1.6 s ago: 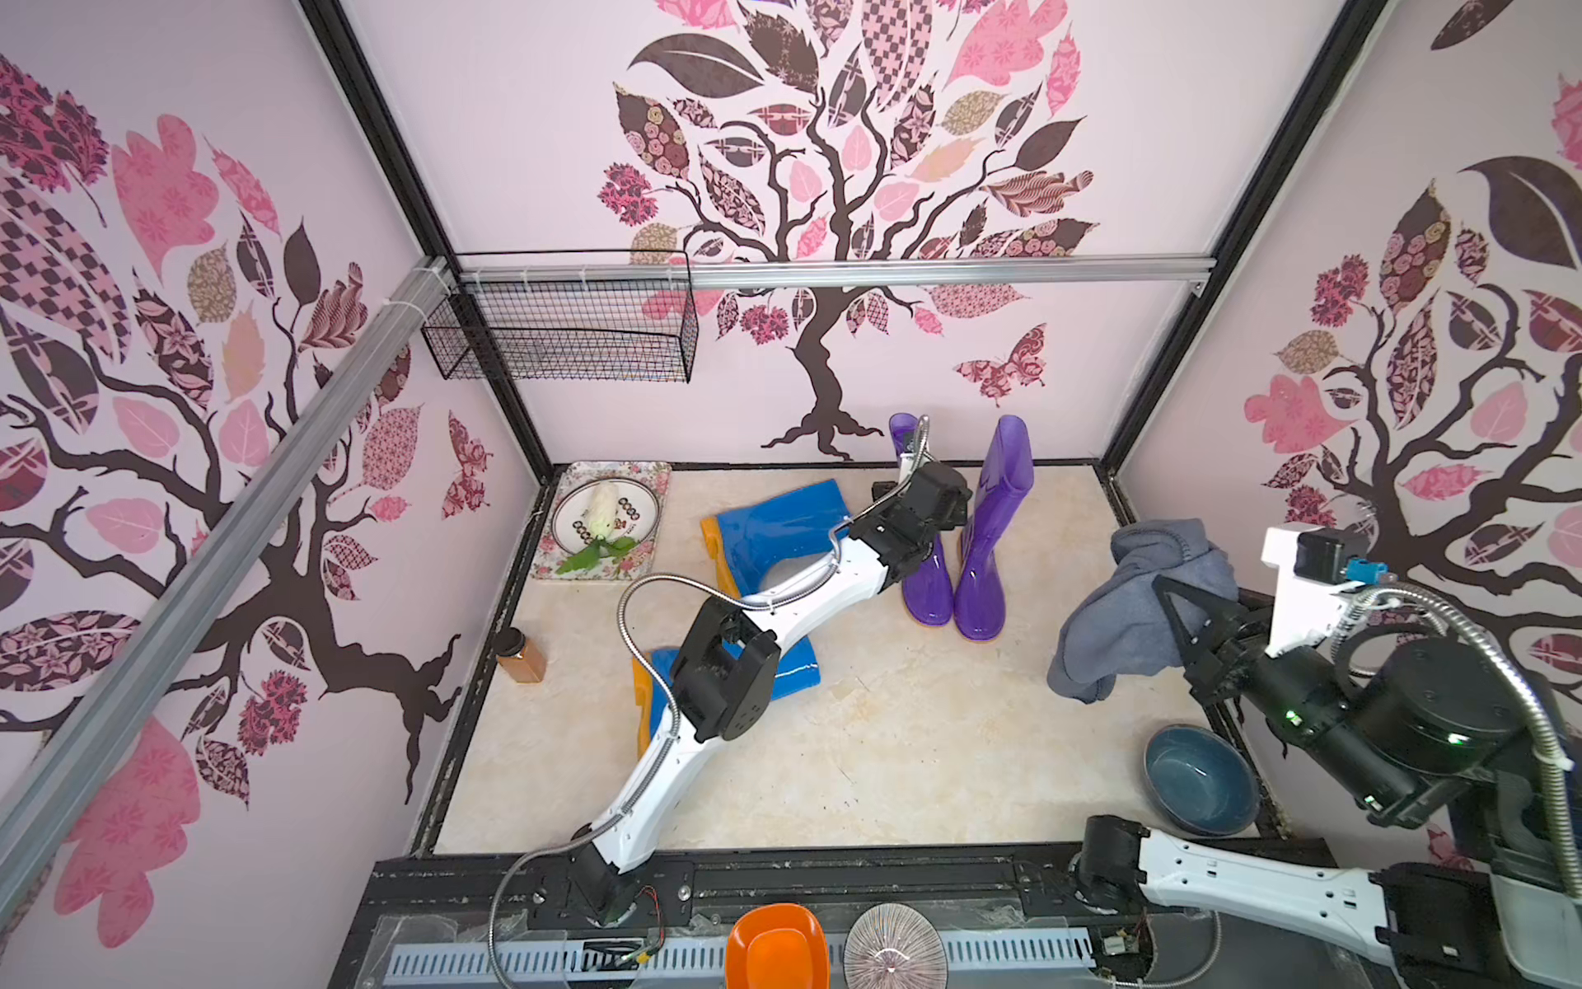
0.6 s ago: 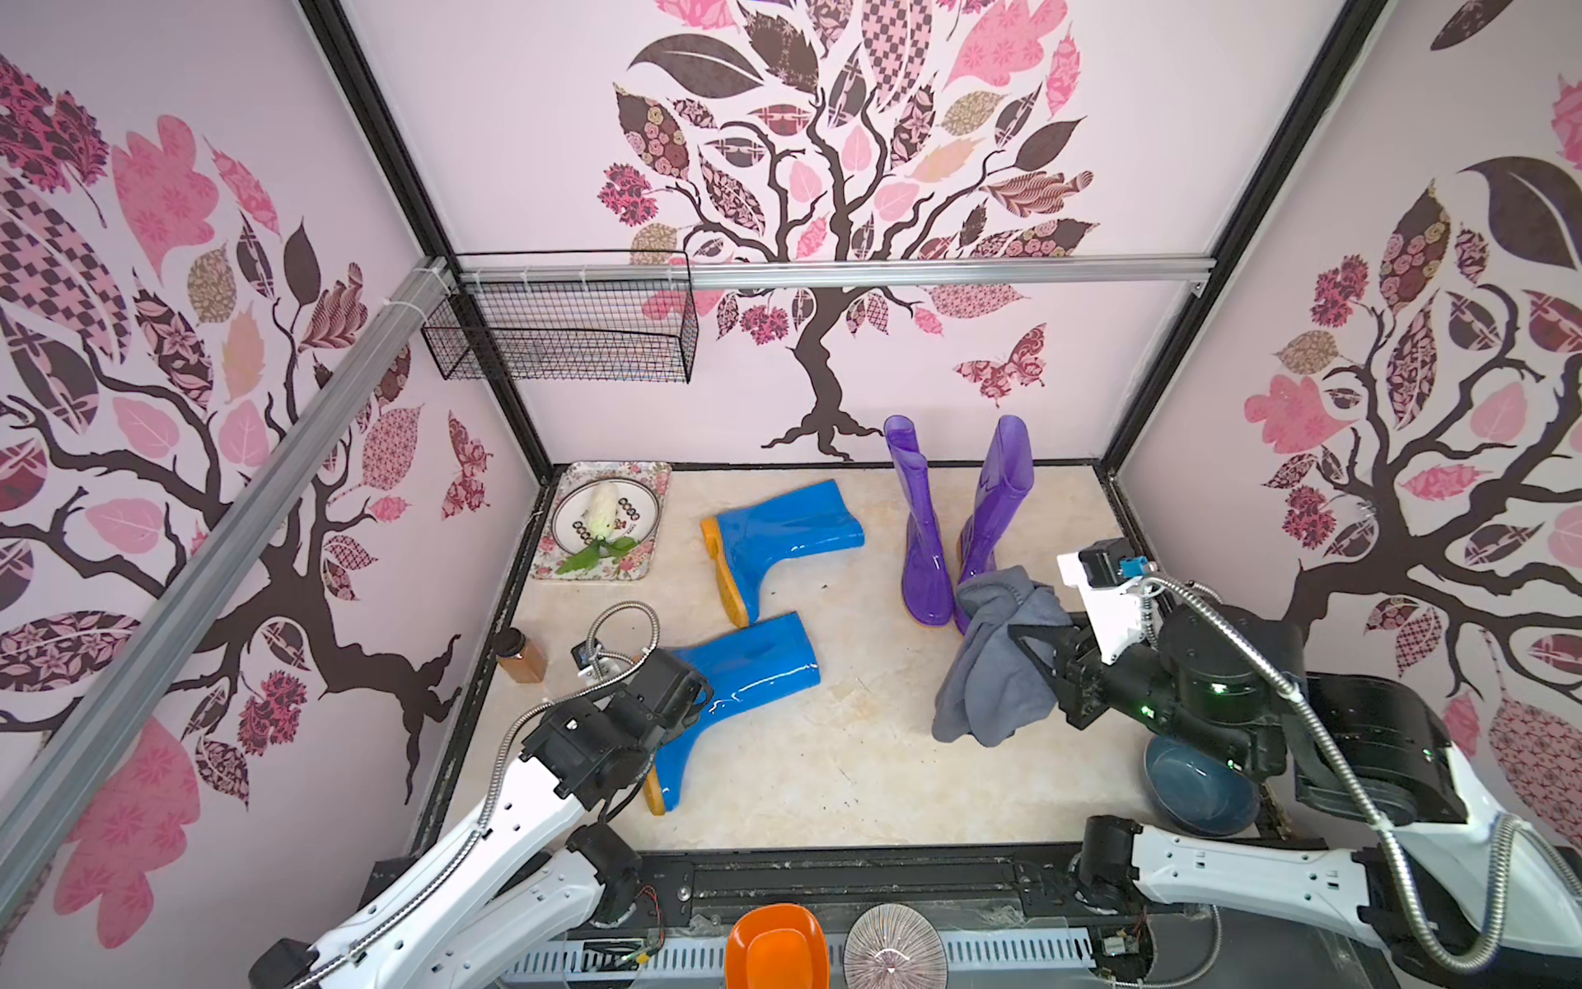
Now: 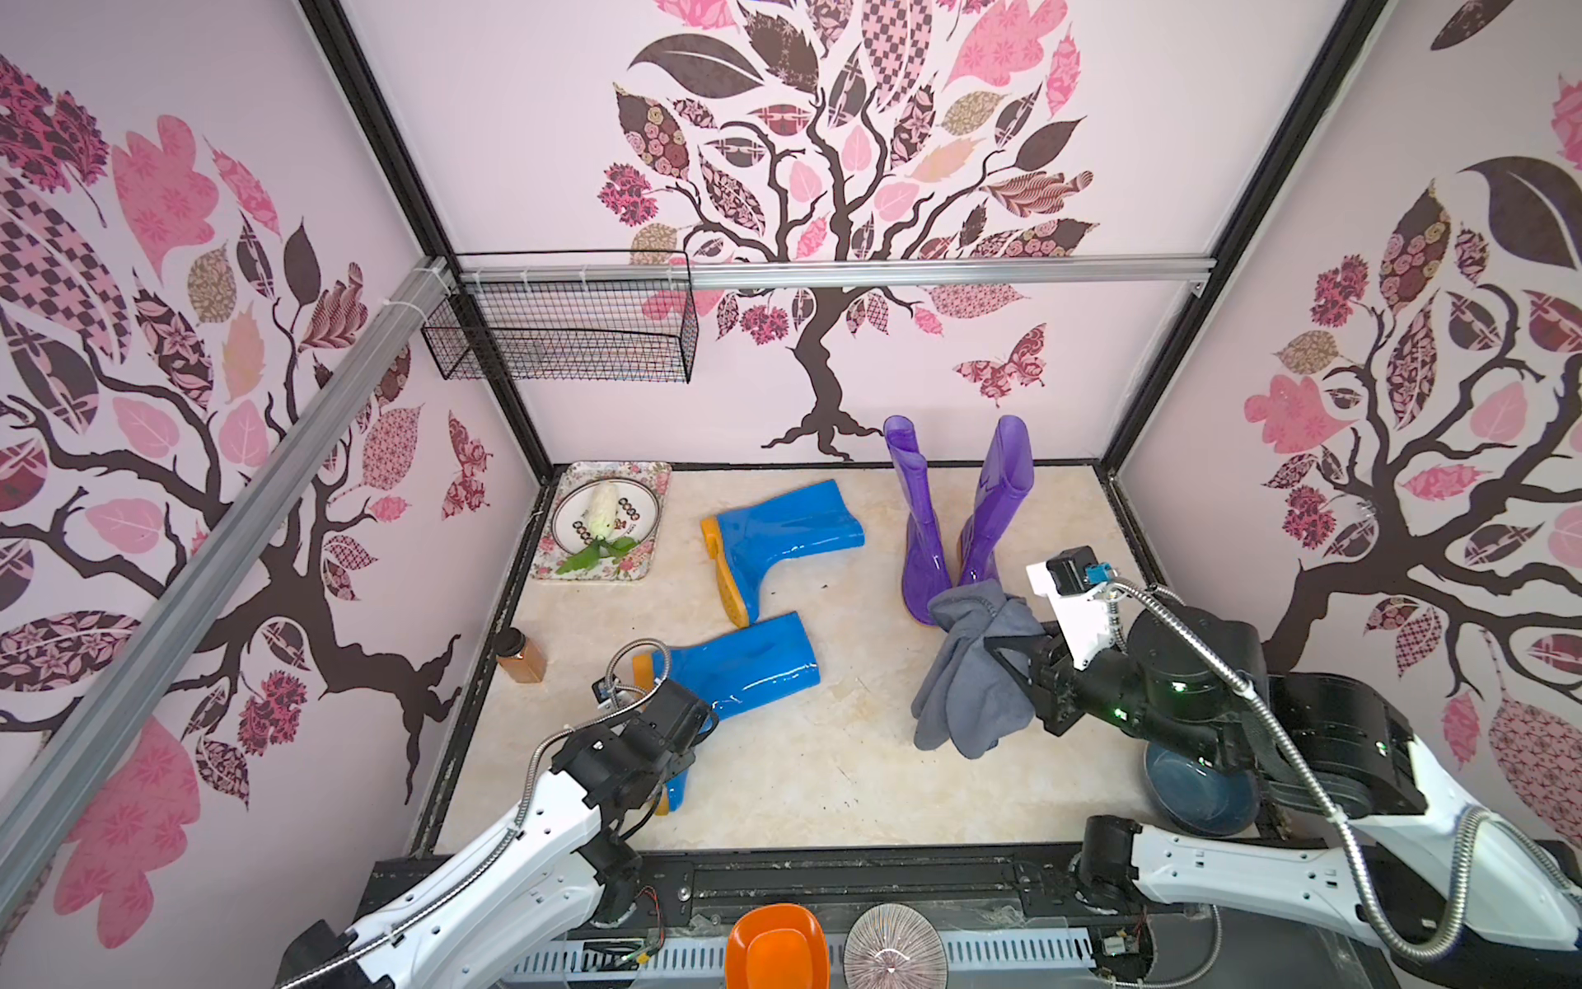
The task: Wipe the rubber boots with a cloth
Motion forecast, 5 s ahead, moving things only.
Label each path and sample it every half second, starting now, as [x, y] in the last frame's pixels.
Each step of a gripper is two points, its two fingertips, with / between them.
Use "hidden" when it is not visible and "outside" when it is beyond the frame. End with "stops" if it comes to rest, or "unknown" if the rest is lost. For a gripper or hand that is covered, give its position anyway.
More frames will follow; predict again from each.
blue rubber boot with orange sole: [717, 692] [778, 700] [838, 708] [876, 713] [878, 715] [869, 715] [866, 719] [865, 718] [865, 717] [869, 703] [866, 716]
grey cloth: [979, 668] [961, 688] [943, 708] [931, 728] [929, 749] [916, 758] [884, 738] [856, 726] [848, 711] [838, 764] [847, 757]
robot's left gripper: [639, 761]/[672, 740] [655, 760]/[663, 755] [733, 749]/[742, 749] [787, 732]/[802, 736] [774, 743]/[800, 750] [777, 754]/[787, 757] stops
robot's right gripper: [986, 640]/[994, 634] [971, 647]/[979, 641] [951, 642]/[958, 636] [890, 711]/[899, 706] [931, 695]/[939, 695] [888, 730]/[895, 729] [835, 699]/[842, 700] [812, 677]/[819, 675] [835, 647]/[842, 647] [815, 746]/[822, 744] [864, 706]/[871, 706]

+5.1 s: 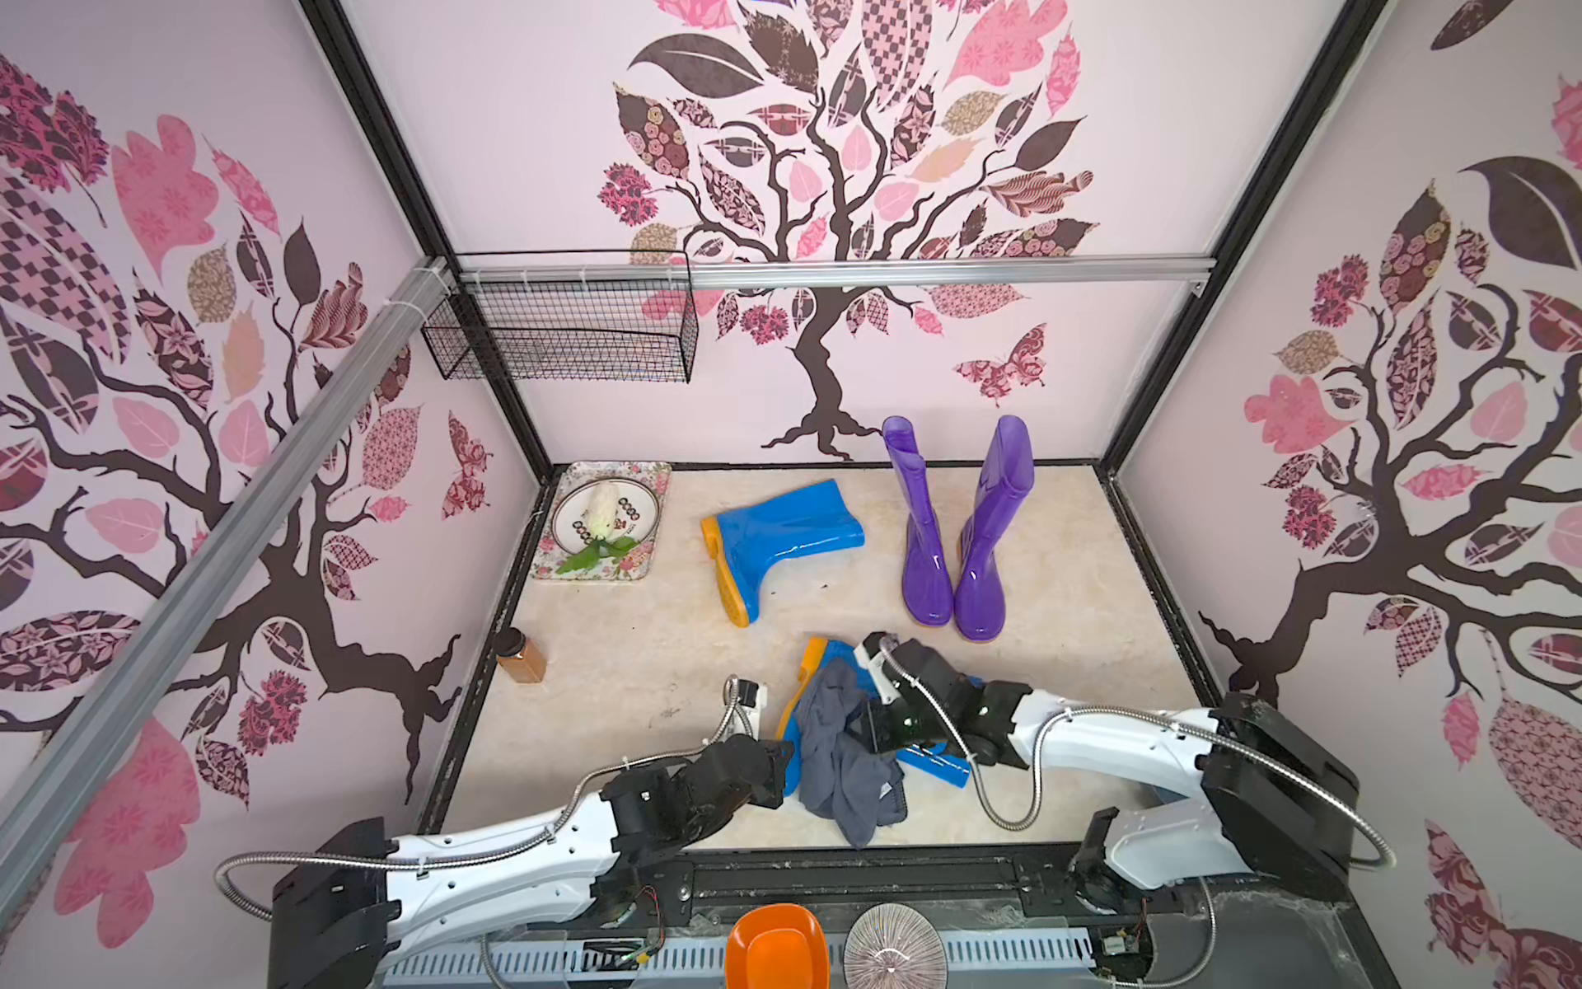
grey cloth: [850, 752] [898, 761] [891, 777] [866, 756] [888, 696] [878, 694] [907, 707] [913, 724] [892, 742] [897, 737] [887, 759]
robot's right gripper: [844, 727]/[851, 726] [908, 736]/[916, 737] [877, 758]/[884, 757] [865, 732]/[872, 732] [881, 600]/[888, 601] [879, 661]/[887, 662] [899, 689]/[907, 690] [958, 733]/[966, 736] [898, 754]/[906, 754] [932, 764]/[941, 765] [890, 777]/[899, 778]

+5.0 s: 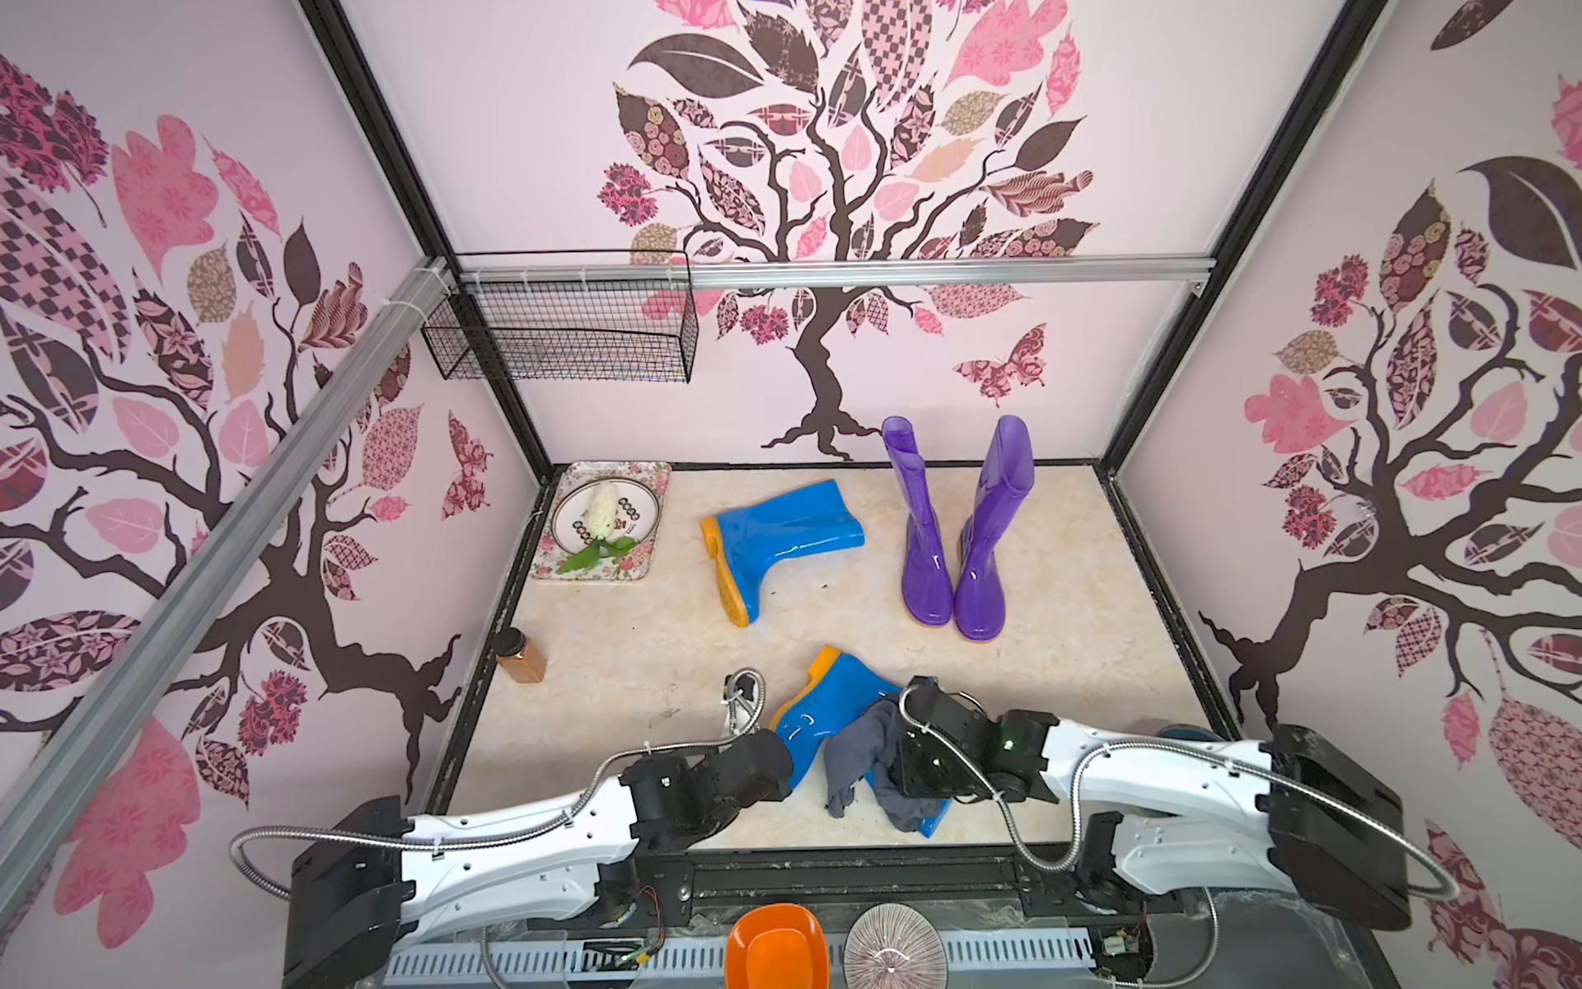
grey cloth: [887, 759] [874, 748] [861, 736] [866, 724] [941, 712] [994, 656] [930, 682] [916, 688] [961, 739] [983, 731] [998, 706]
robot's right gripper: [890, 777]/[899, 778] [944, 724]/[952, 728] [854, 710]/[861, 710] [917, 717]/[924, 719] [999, 697]/[1007, 702] [1027, 595]/[1034, 599] [894, 667]/[901, 668] [858, 648]/[866, 649] [966, 695]/[975, 697] [891, 763]/[899, 761] [944, 801]/[953, 798]

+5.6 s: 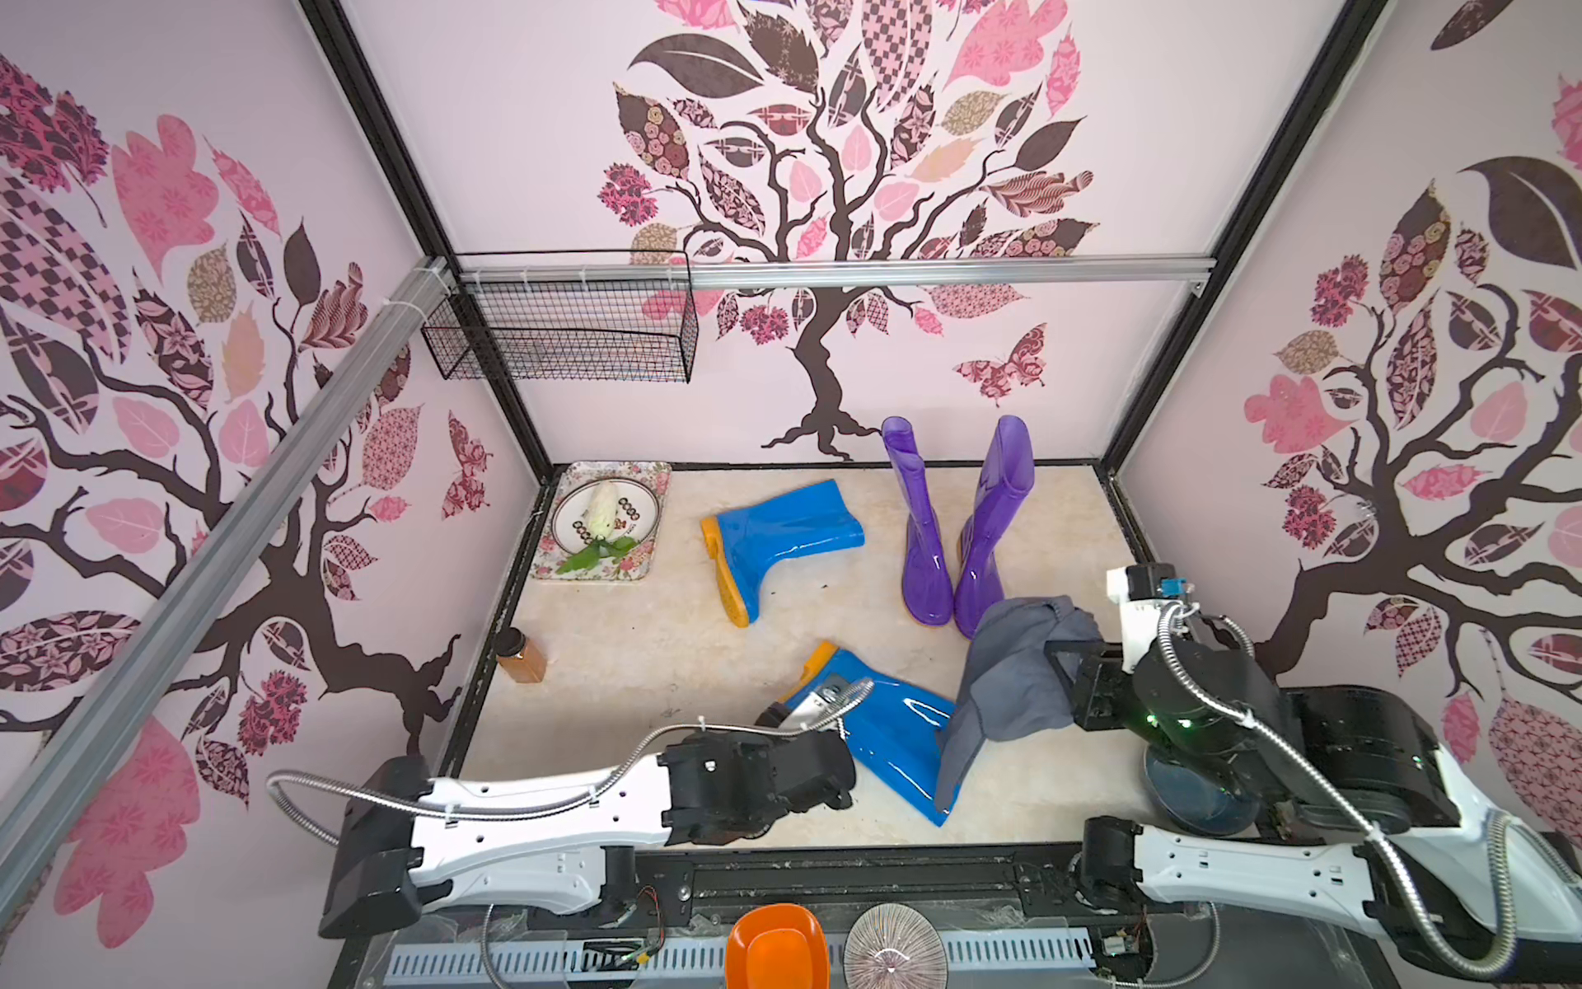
blue rubber boot with orange sole: [860, 729] [860, 717] [860, 717] [885, 703] [933, 708] [941, 735] [898, 737] stops
grey cloth: [1016, 675] [1125, 621] [1131, 625] [1154, 618] [1152, 624] [1052, 678] [952, 734] [939, 732] [927, 730] [916, 731] [908, 734]
robot's left gripper: [796, 715]/[831, 745] [887, 758]/[896, 806] [931, 774]/[932, 824] [949, 774]/[949, 779] [985, 627]/[987, 631] [866, 642]/[869, 644] [812, 673]/[815, 674] [807, 675]/[810, 676] stops
robot's right gripper: [1046, 647]/[1056, 647] [1149, 593]/[1160, 594] [1157, 593]/[1168, 594] [1172, 596]/[1183, 597] [1220, 585]/[1230, 586] [1061, 647]/[1072, 645] [937, 726]/[945, 723] [893, 789]/[901, 785] [909, 745]/[917, 744] [907, 756]/[915, 754] [888, 800]/[896, 796]

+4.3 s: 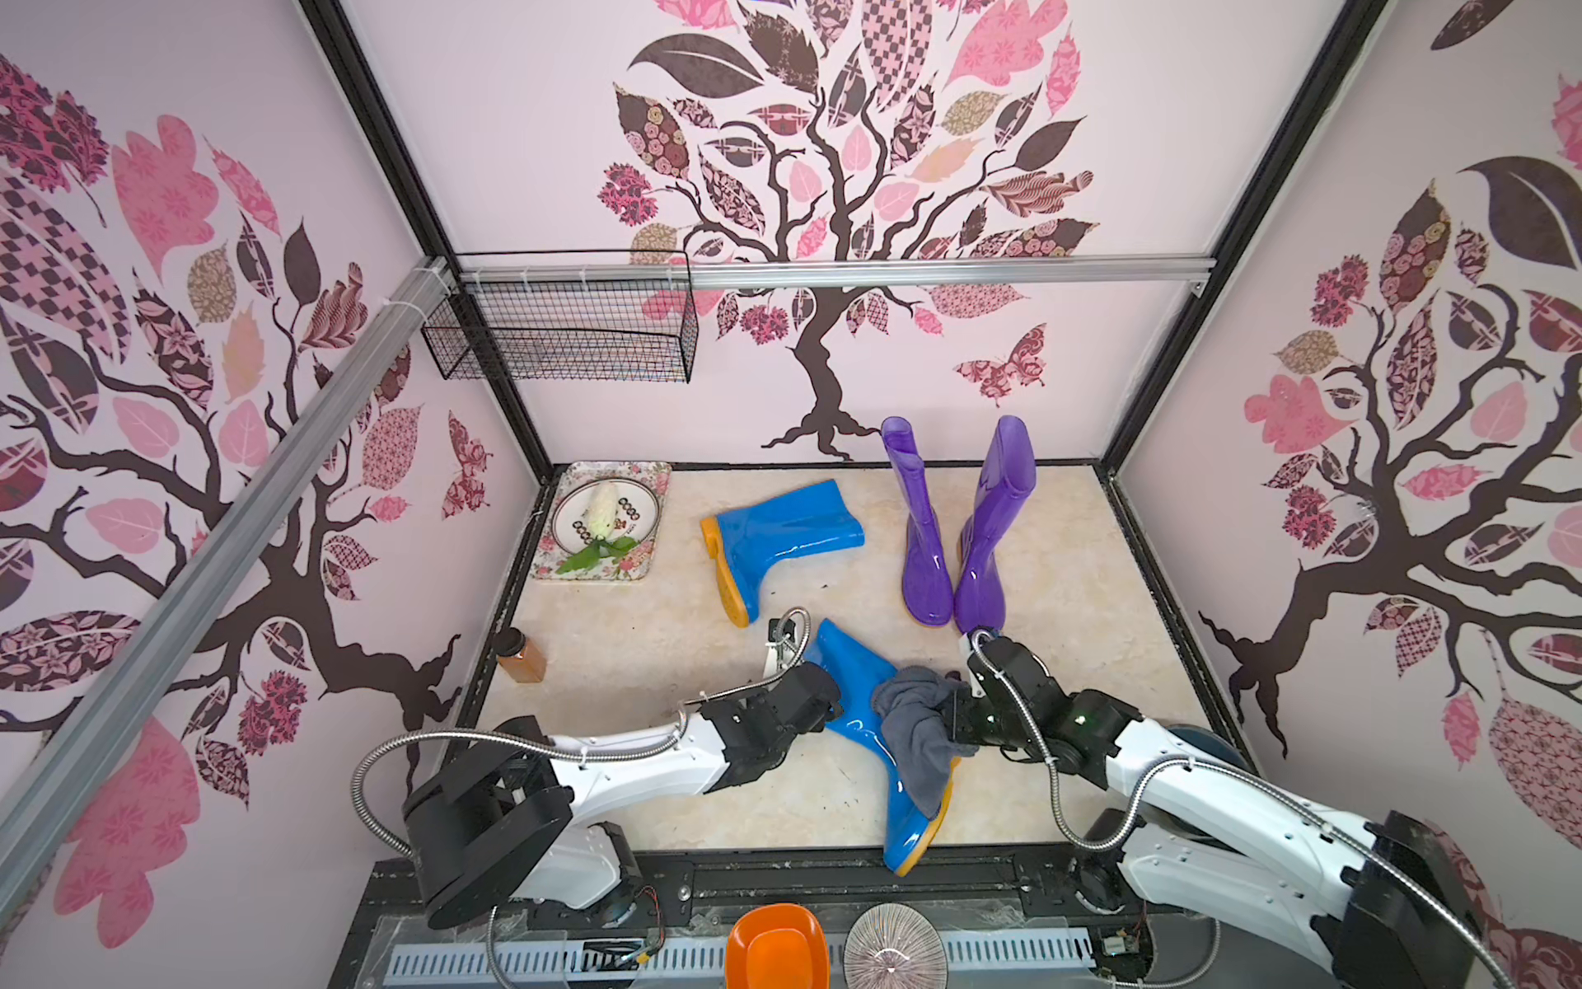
grey cloth: [920, 729] [911, 732] [903, 736] [863, 715] [865, 710] [869, 721] [837, 692] [871, 695] [868, 696] [836, 682] [862, 682]
robot's right gripper: [936, 714]/[945, 715] [874, 829]/[882, 823] [945, 715]/[954, 716] [823, 681]/[830, 680] [862, 689]/[870, 688] [888, 720]/[896, 720] [794, 648]/[801, 648] [925, 689]/[934, 688] [900, 694]/[908, 693] [808, 650]/[815, 649] [944, 686]/[953, 686]

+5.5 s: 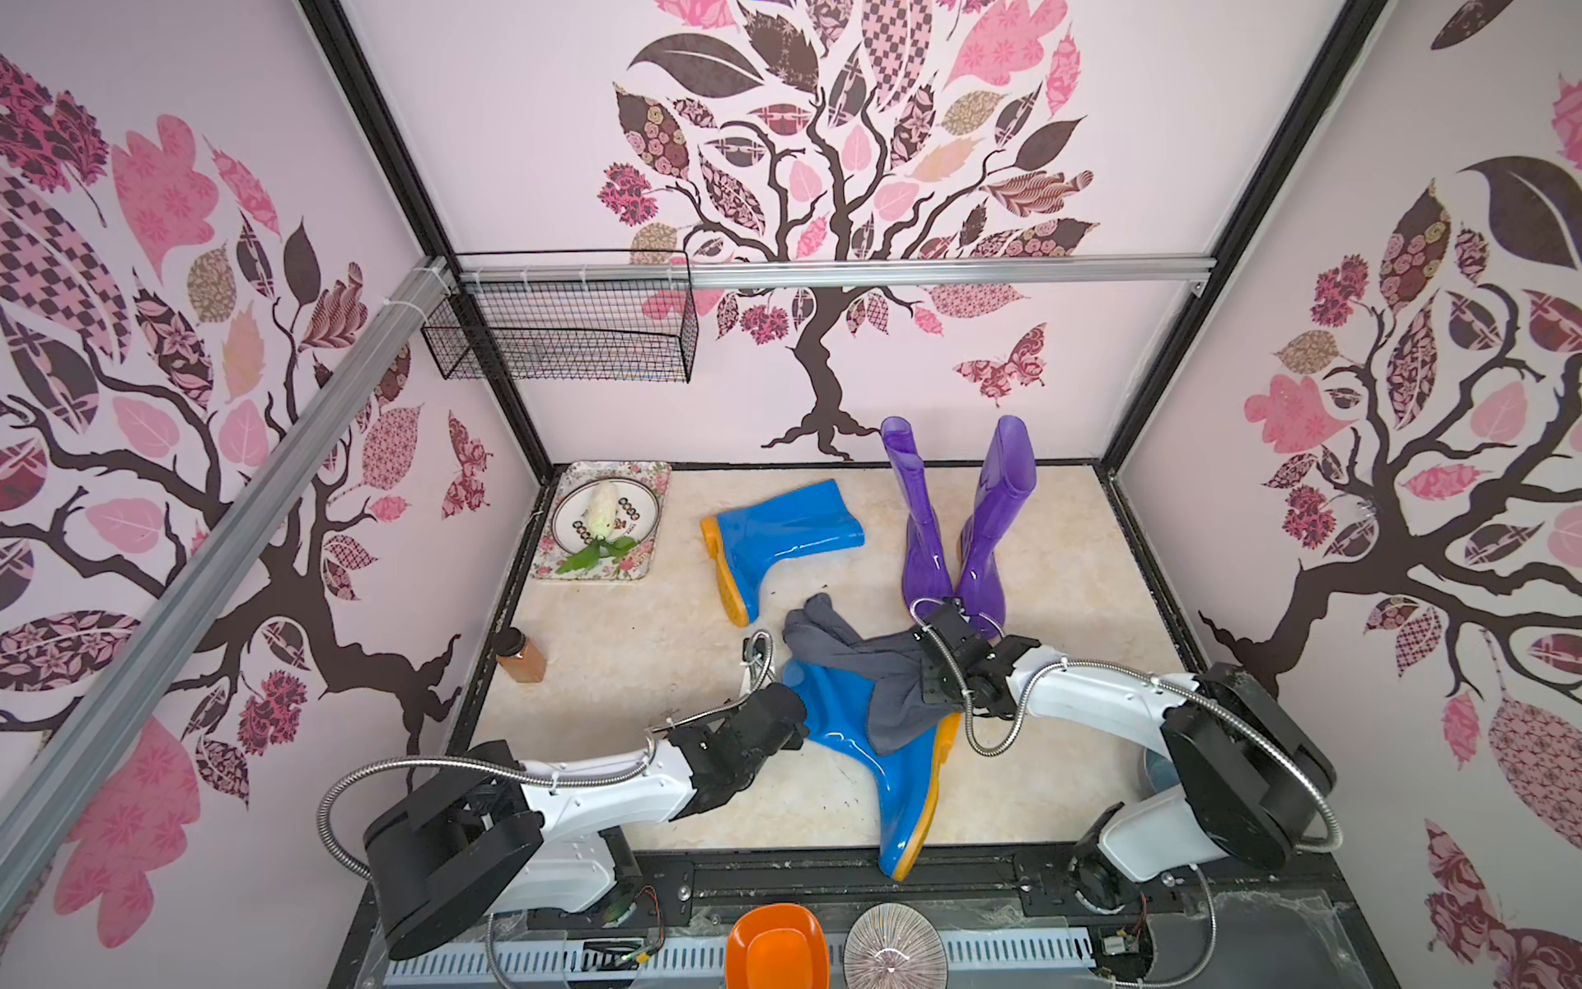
blue rubber boot with orange sole: [882, 749] [882, 749] [882, 749] [882, 749] [883, 751] [885, 754] [889, 754] [882, 747] [882, 747] [879, 739] [875, 702]
grey cloth: [880, 673] [826, 675] [833, 673] [824, 689] [836, 713] [858, 739] [864, 738] [880, 689] [850, 672] [937, 666] [1058, 621]
robot's left gripper: [785, 694]/[788, 694] [784, 695]/[787, 695] [785, 693]/[787, 693] [793, 683]/[795, 683] [796, 686]/[798, 686] [792, 686]/[794, 686] [792, 679]/[794, 679] [791, 682]/[794, 682] [790, 682]/[793, 682] [791, 670]/[794, 670] [806, 621]/[809, 621]
robot's right gripper: [938, 677]/[948, 677] [813, 670]/[820, 669] [840, 680]/[847, 678] [804, 719]/[810, 717] [835, 724]/[841, 721] [887, 819]/[895, 815] [891, 800]/[899, 796] [920, 681]/[928, 683] [859, 661]/[866, 662] [976, 675]/[984, 677] [1112, 609]/[1122, 611]

